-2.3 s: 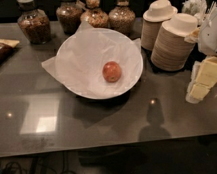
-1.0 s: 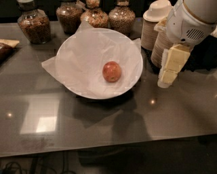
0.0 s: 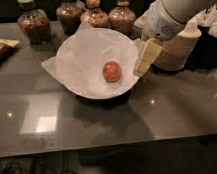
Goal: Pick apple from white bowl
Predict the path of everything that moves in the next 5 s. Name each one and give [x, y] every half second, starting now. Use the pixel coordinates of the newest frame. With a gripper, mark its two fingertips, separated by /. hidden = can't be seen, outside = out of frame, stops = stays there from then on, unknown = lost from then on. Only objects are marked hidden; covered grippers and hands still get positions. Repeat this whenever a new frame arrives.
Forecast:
robot gripper: [138, 74]/[136, 23] [130, 72]/[129, 26] [124, 70]/[123, 32] [123, 72]/[121, 36] [121, 75]/[118, 40] [121, 78]/[116, 45] [120, 80]/[115, 48] [118, 82]/[113, 50] [126, 81]/[119, 36] [124, 81]/[116, 38] [117, 82]/[111, 44]

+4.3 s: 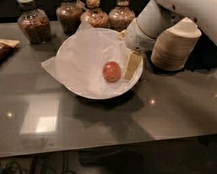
robot gripper: [126, 81]/[118, 36] [119, 81]/[112, 42] [117, 83]/[111, 47] [118, 86]/[112, 51] [118, 89]/[112, 55] [118, 89]/[112, 56] [118, 88]/[113, 56] [119, 86]/[113, 57] [119, 84]/[112, 59] [119, 82]/[112, 61] [118, 81]/[112, 61]

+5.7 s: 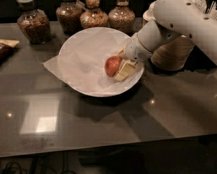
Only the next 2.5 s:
red apple: [114, 67] [115, 59] [115, 51] [115, 45] [114, 44] [110, 42]
robot gripper: [116, 79]/[112, 60] [117, 72]/[113, 53] [117, 65]/[114, 44] [117, 60]/[114, 37] [117, 60]/[113, 37] [113, 60]/[109, 33]

